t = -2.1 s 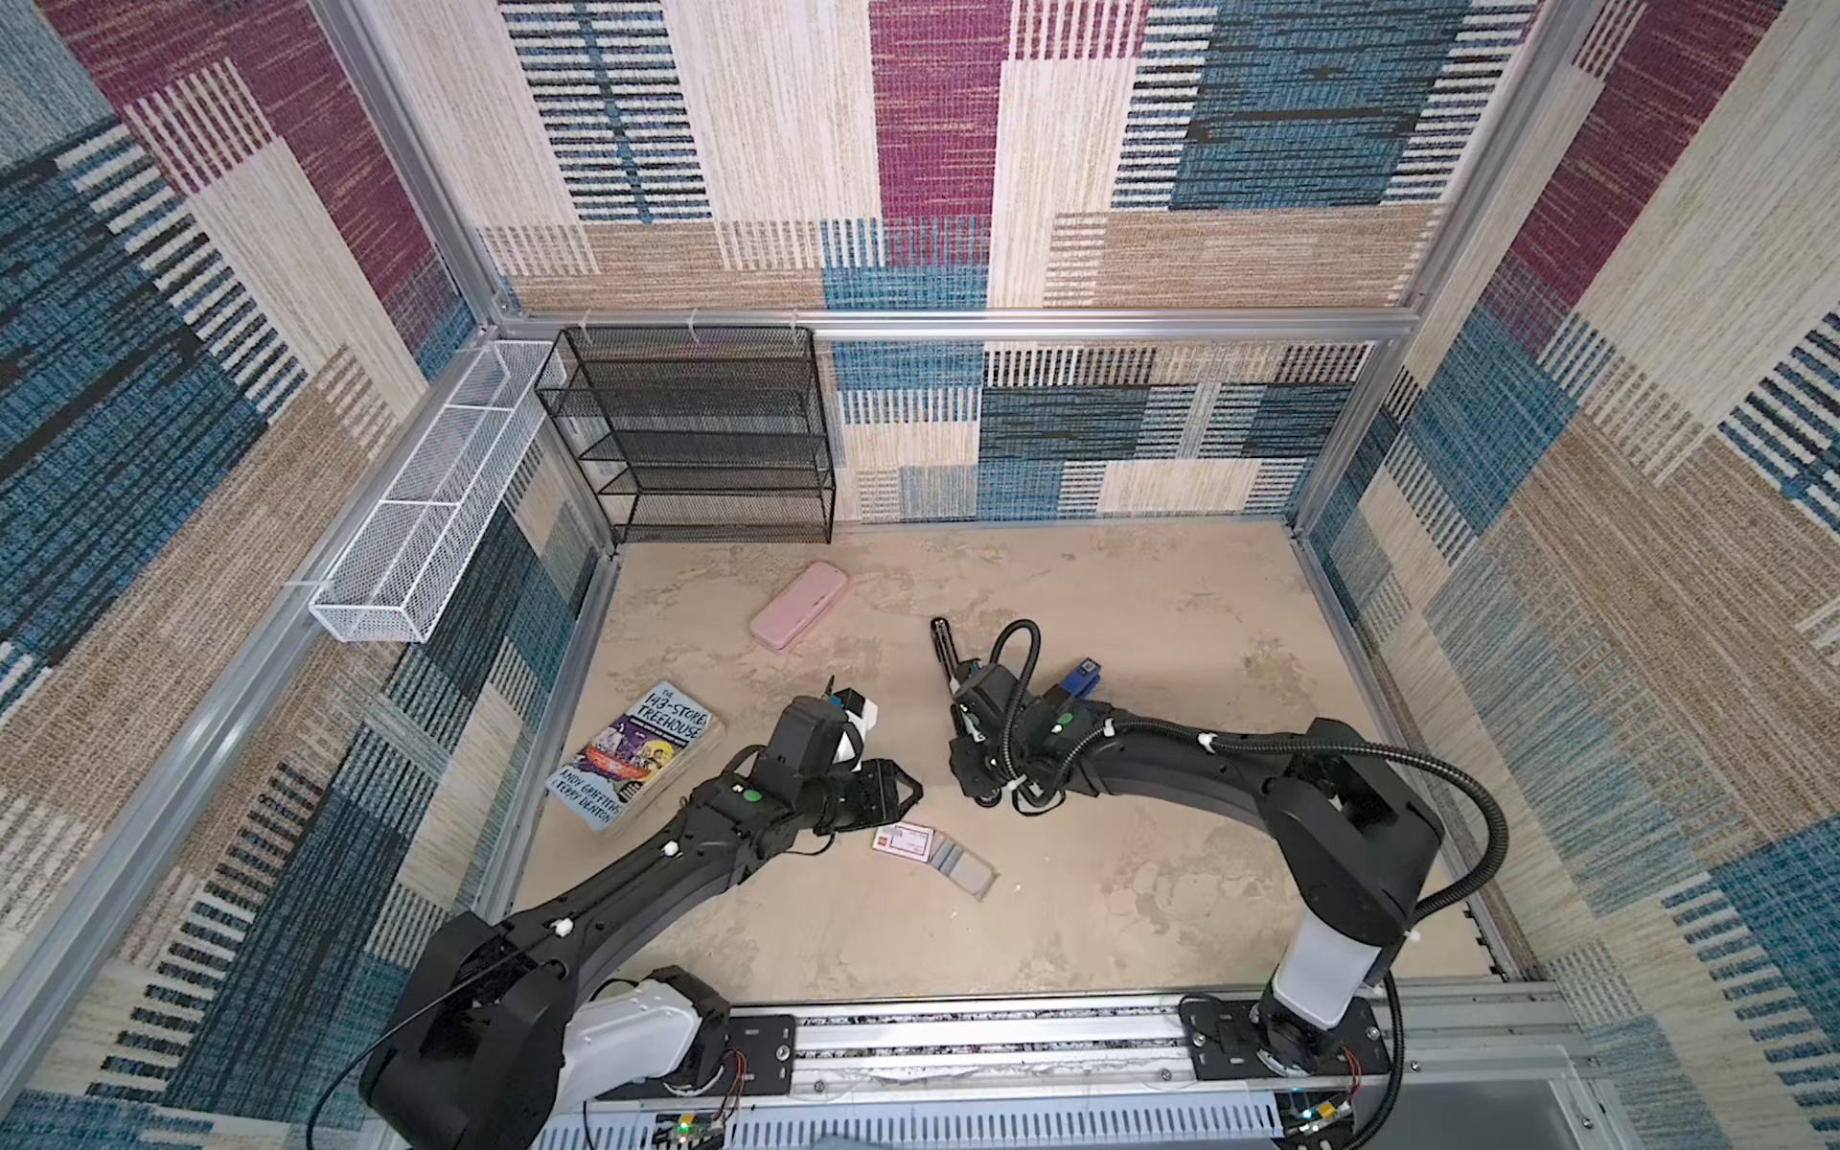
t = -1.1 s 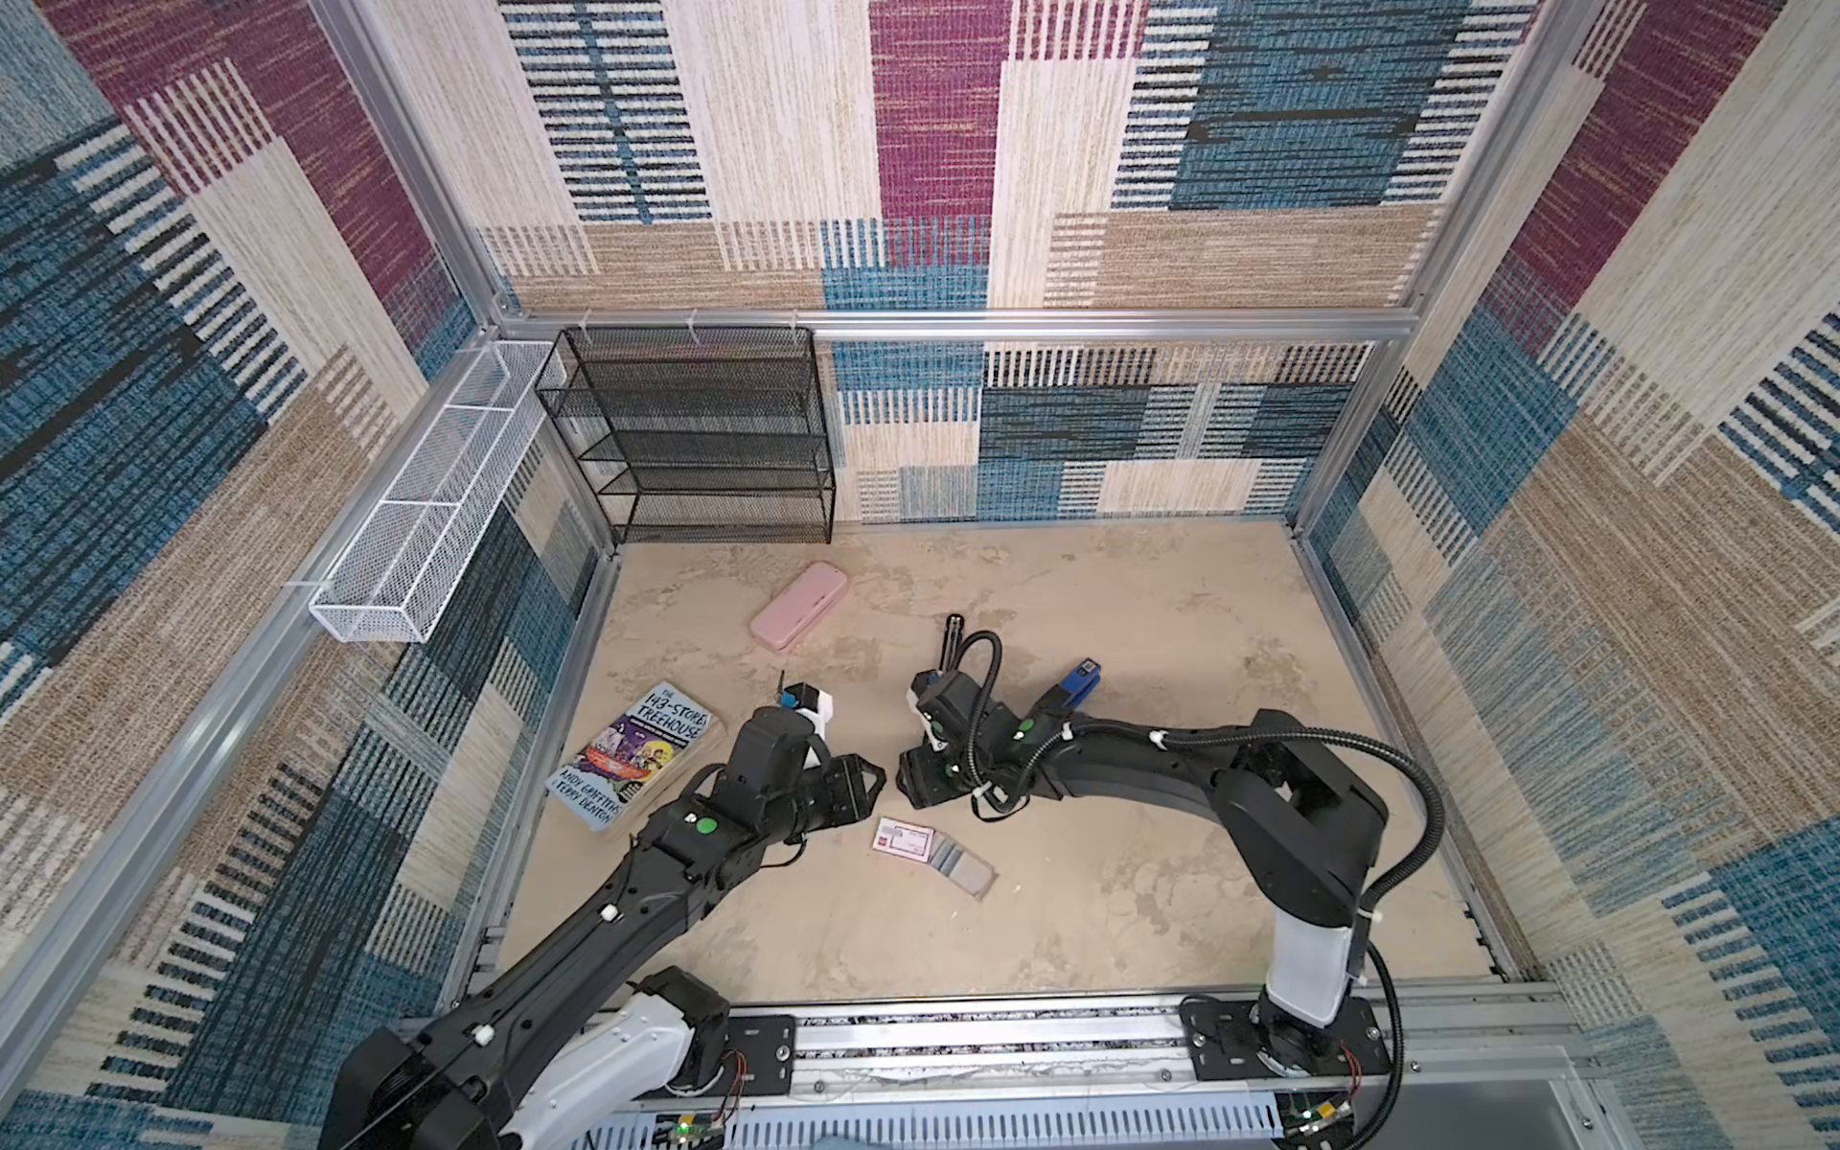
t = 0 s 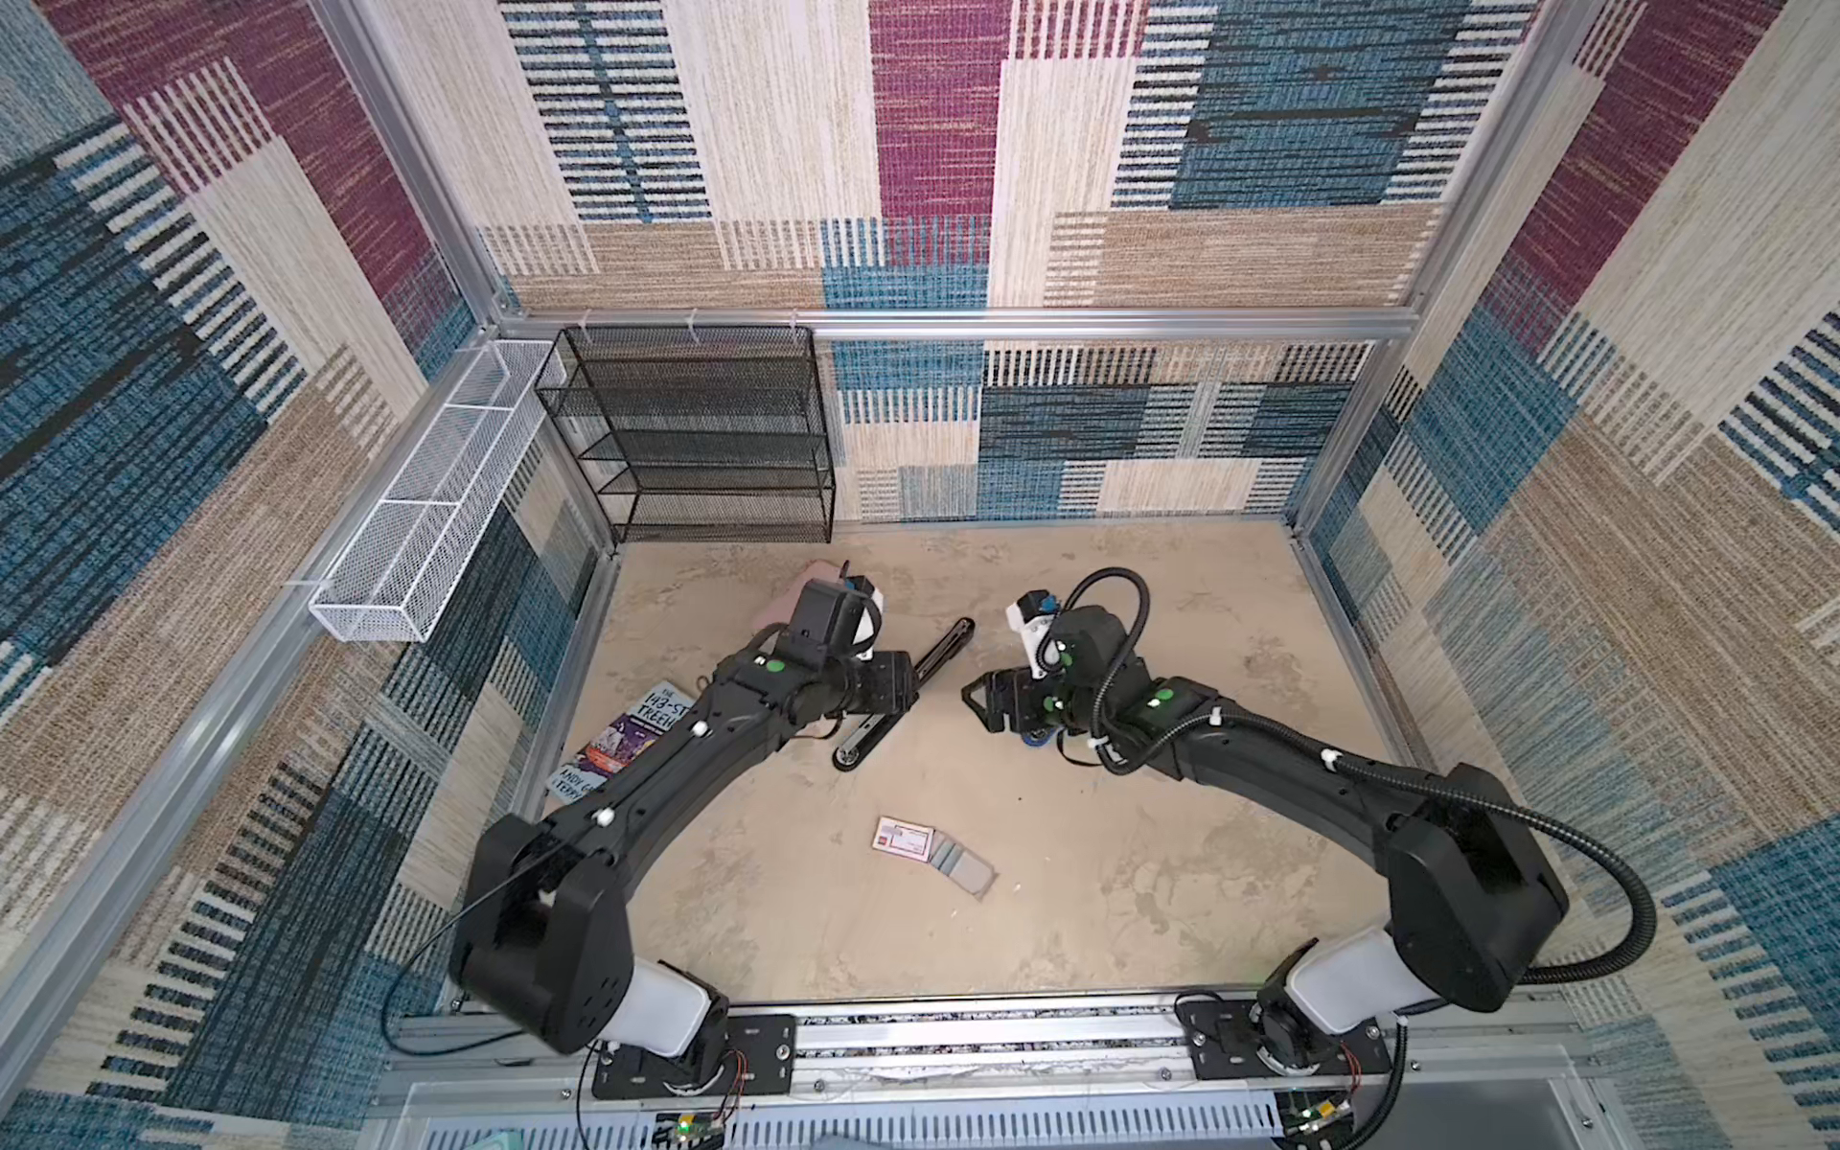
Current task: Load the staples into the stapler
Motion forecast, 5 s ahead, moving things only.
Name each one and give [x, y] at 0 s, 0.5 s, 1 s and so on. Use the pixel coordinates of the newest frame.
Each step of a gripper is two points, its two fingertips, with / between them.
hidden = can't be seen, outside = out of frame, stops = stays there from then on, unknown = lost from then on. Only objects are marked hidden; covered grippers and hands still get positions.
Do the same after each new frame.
robot's left gripper: [874, 683]/[917, 681] [915, 648]/[953, 658] [925, 675]/[944, 683] [922, 695]/[935, 701] [915, 690]/[929, 696] [921, 683]/[935, 690] [923, 687]/[939, 694] [914, 685]/[935, 694] [853, 744]/[883, 750] [835, 789]/[864, 793] [856, 788]/[872, 790]
robot's right gripper: [963, 696]/[1013, 686] [1000, 666]/[1048, 665] [1007, 652]/[1052, 658] [986, 620]/[1010, 636] [961, 607]/[977, 630] [947, 615]/[956, 631] stops

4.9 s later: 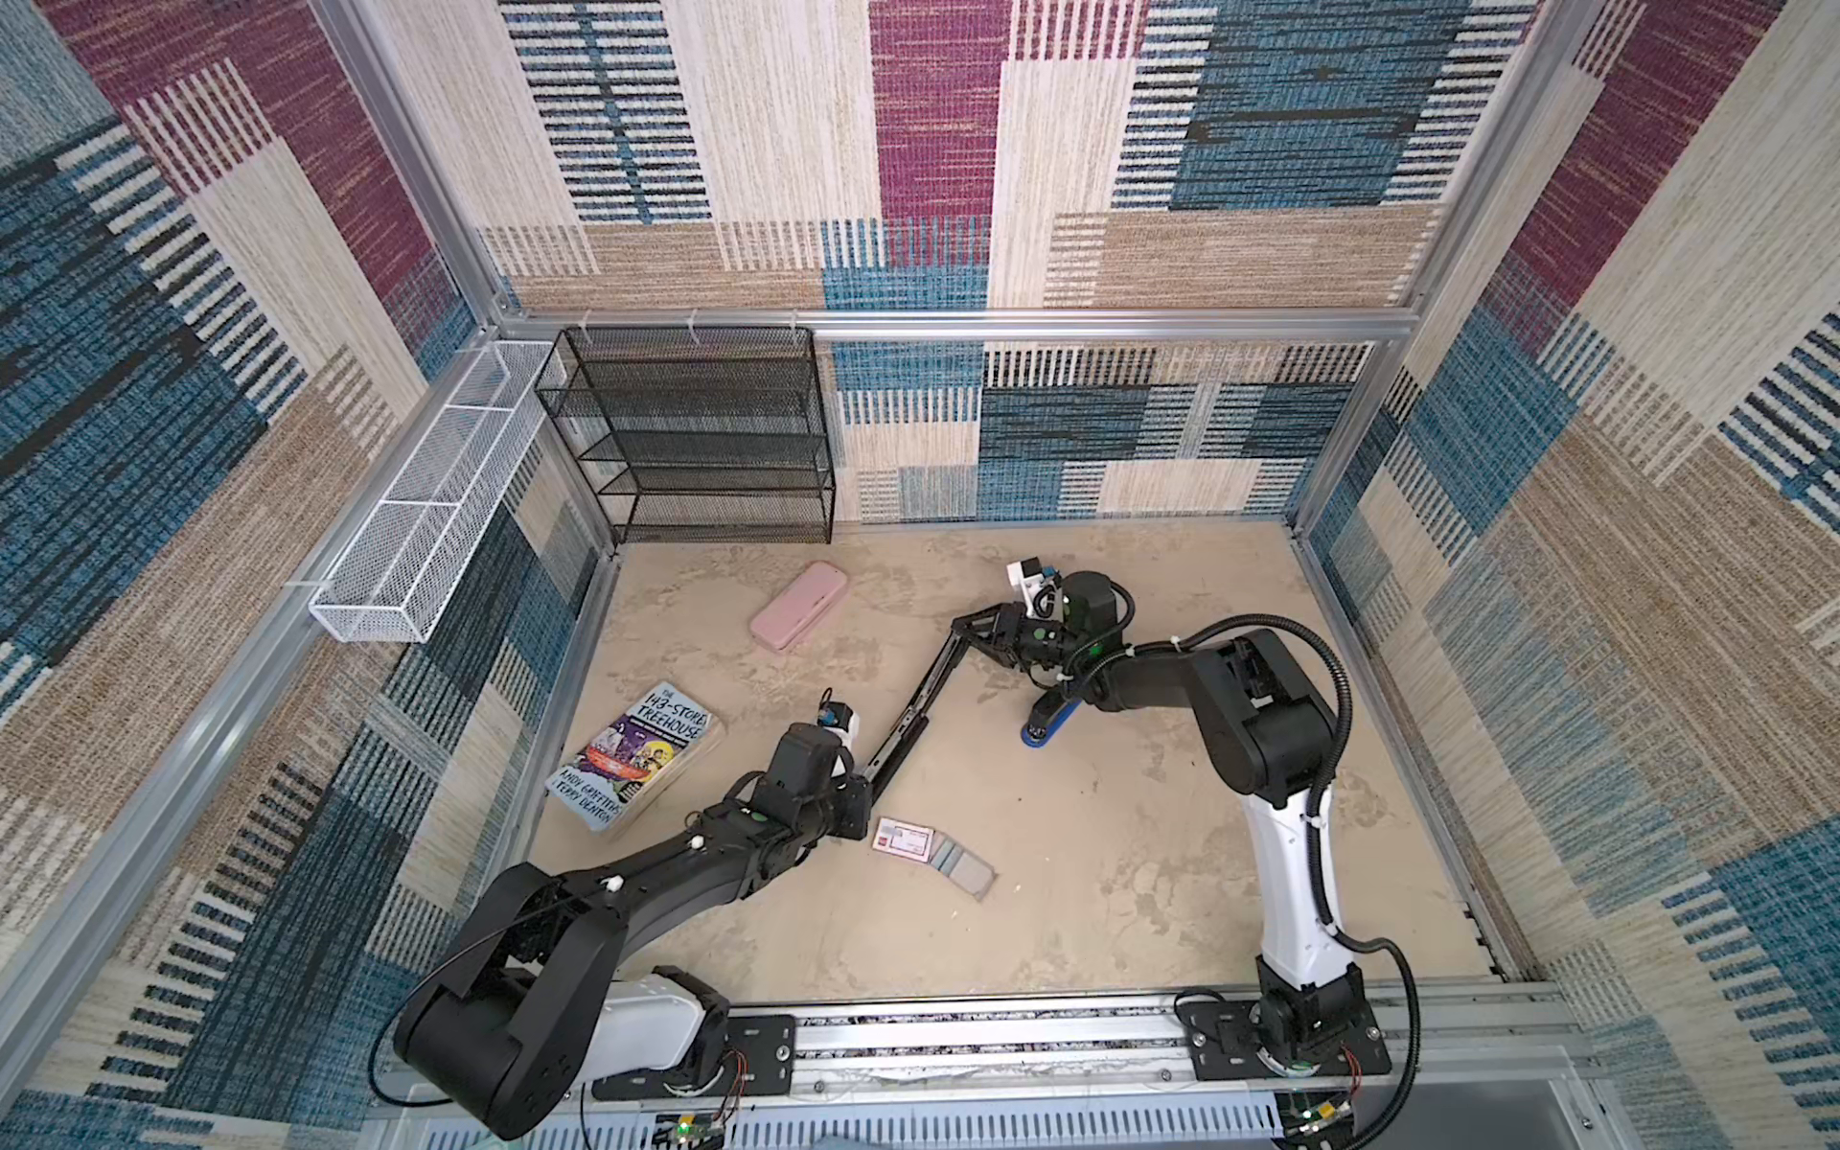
robot's left gripper: [854, 788]/[870, 790] [864, 789]/[876, 792] [873, 781]/[884, 784] [875, 780]/[886, 783] [878, 770]/[889, 773] [882, 756]/[893, 759] [885, 744]/[897, 747] [889, 734]/[900, 737] [886, 731]/[897, 734] [881, 730]/[893, 733] [914, 729]/[925, 732]
robot's right gripper: [954, 624]/[960, 632] [956, 625]/[962, 633] [943, 609]/[953, 612] [918, 619]/[933, 616] [908, 641]/[925, 633] [907, 654]/[925, 644] [902, 663]/[922, 651] [898, 674]/[920, 659] [882, 693]/[903, 677] [893, 706]/[917, 689] [987, 708]/[1017, 697]

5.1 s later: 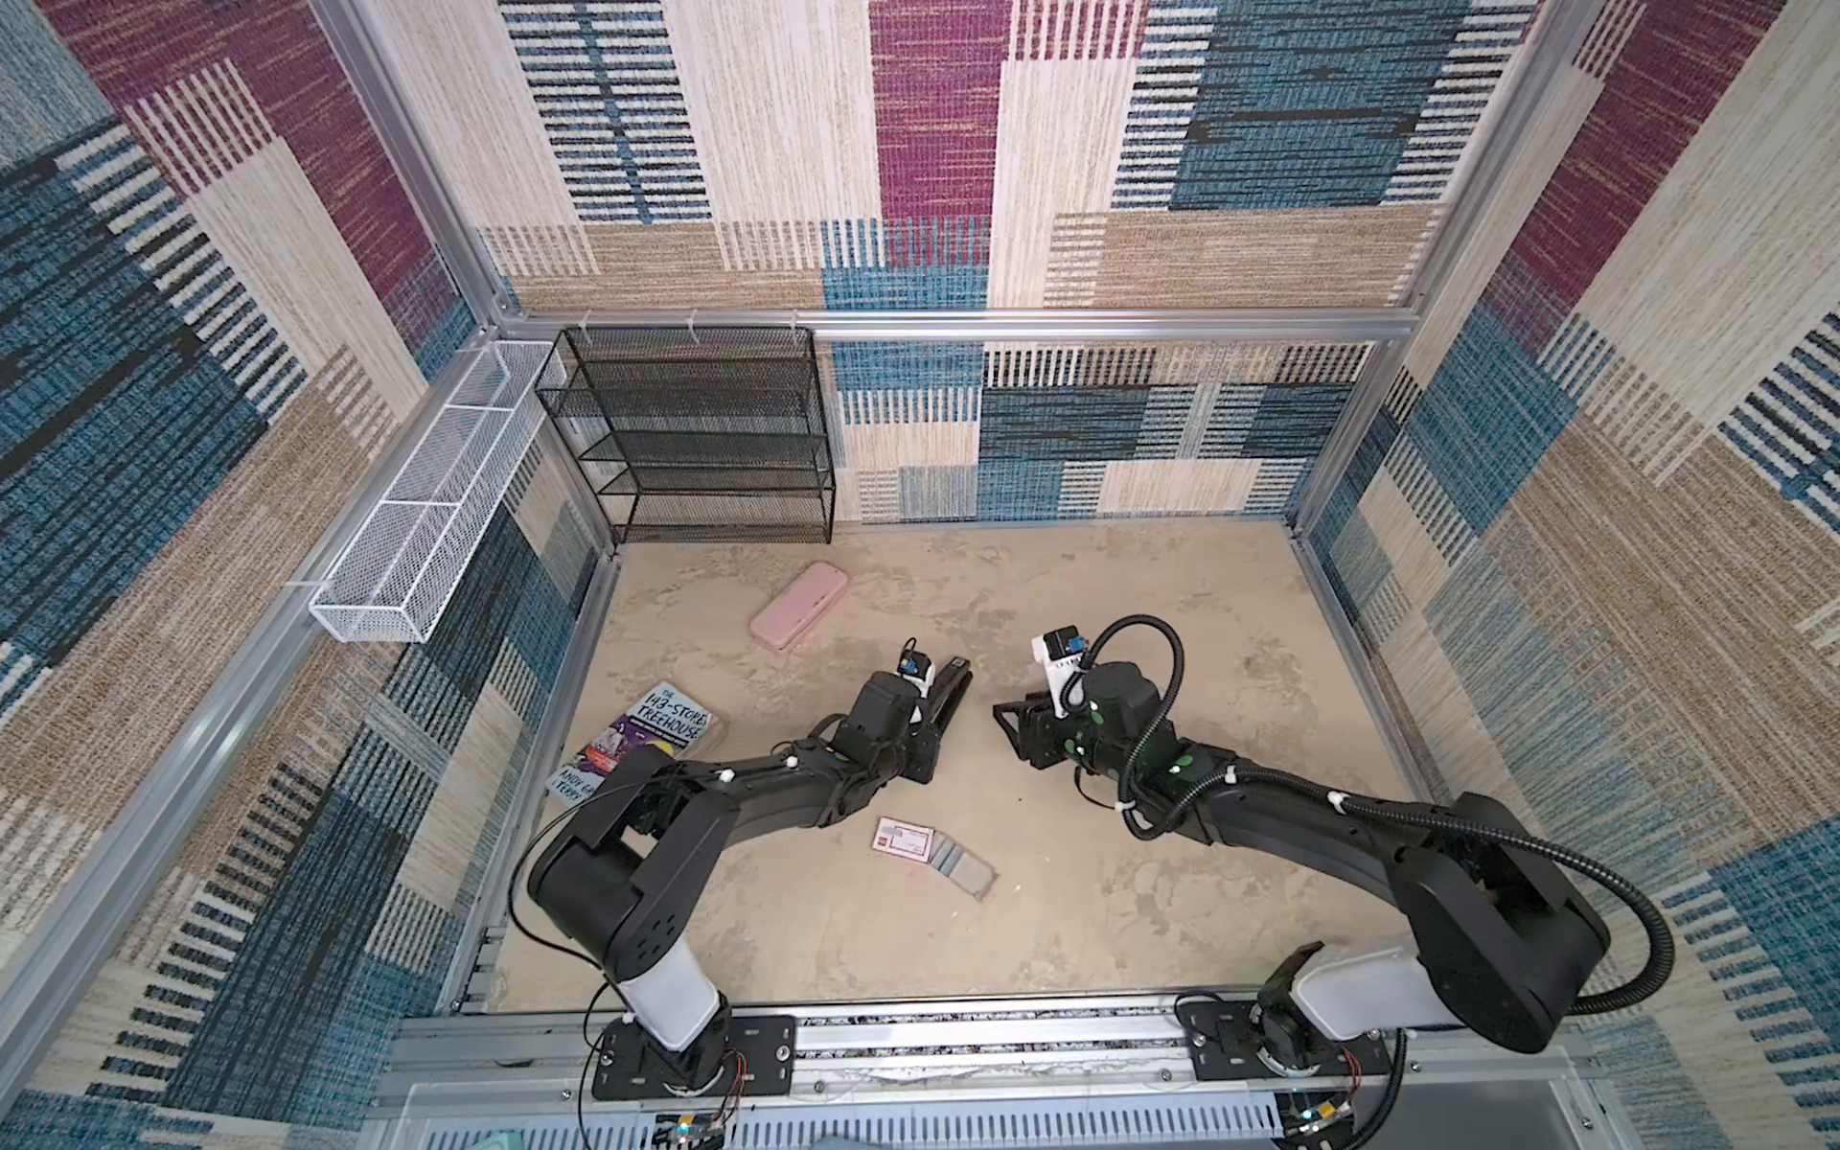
robot's left gripper: [920, 729]/[931, 733] [916, 739]/[940, 748] [915, 710]/[947, 721] [931, 719]/[947, 725] [933, 717]/[951, 723] [930, 704]/[954, 711] [894, 702]/[954, 715] [824, 738]/[896, 742] [699, 734]/[778, 719] [659, 733]/[733, 719] [681, 695]/[753, 687]
robot's right gripper: [995, 709]/[1026, 699] [1014, 714]/[1046, 706] [1017, 711]/[1051, 703] [1021, 717]/[1056, 709] [1023, 714]/[1057, 706] [1029, 706]/[1068, 697] [1025, 710]/[1084, 699] [1042, 721]/[1104, 712] [1164, 661]/[1240, 682] [1238, 683]/[1313, 715] [1206, 671]/[1281, 684]

